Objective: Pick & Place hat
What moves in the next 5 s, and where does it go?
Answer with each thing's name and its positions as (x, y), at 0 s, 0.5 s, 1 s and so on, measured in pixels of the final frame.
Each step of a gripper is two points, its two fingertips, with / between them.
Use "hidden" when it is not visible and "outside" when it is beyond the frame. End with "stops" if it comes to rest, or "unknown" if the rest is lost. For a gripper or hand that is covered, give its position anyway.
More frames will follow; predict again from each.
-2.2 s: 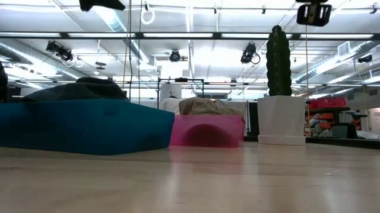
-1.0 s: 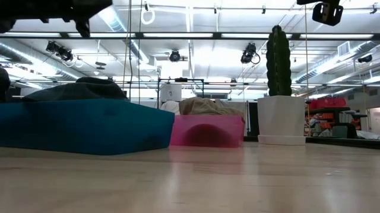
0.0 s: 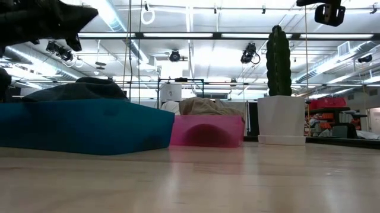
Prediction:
robot's left gripper: (98, 11)/(98, 11) (102, 21)/(102, 21) (105, 45)/(105, 45) (103, 57)/(103, 57) (104, 55)/(103, 54) stops
robot's right gripper: outside outside outside outside (298, 16)/(298, 17) (295, 22)/(295, 23) (306, 10)/(306, 10) (305, 16)/(304, 16) (309, 11)/(309, 12) (314, 12)/(313, 12) (309, 24)/(309, 24)

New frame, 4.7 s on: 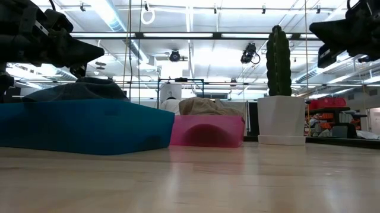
robot's right gripper: (311, 20)/(310, 20) (308, 43)/(308, 43) (307, 45)/(307, 45) stops

